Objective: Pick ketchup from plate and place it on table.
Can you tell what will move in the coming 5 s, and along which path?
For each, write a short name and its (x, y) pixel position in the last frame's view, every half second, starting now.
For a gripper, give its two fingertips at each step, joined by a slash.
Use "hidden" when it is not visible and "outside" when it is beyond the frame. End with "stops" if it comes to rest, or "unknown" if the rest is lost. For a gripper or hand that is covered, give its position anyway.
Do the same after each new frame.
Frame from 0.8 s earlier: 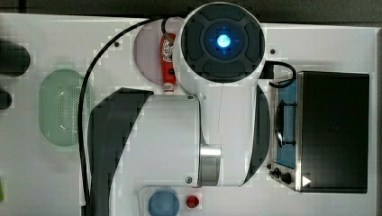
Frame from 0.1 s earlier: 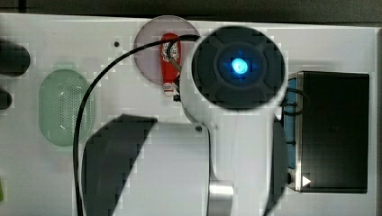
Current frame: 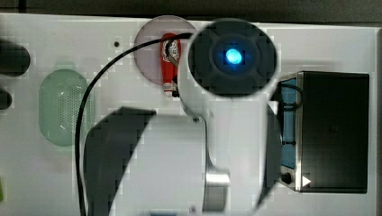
gripper: (218, 122)/(188, 93) (197, 104)/(171, 85) (187, 87)/(159, 77) (186, 78)/(161, 72) (183, 72)/(159, 70) (183, 64)/(161, 63) (180, 59)/(163, 58) (182, 63)/(165, 62) (189, 48)/(168, 43) (222, 72)/(201, 64) (218, 128)/(200, 121)

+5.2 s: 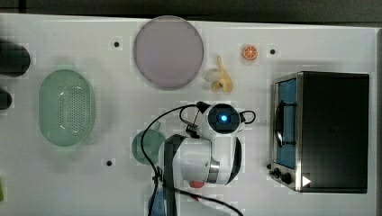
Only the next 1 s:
gripper: (214, 141)/(197, 135) (215, 139)/(194, 131) (216, 132)/(192, 122)

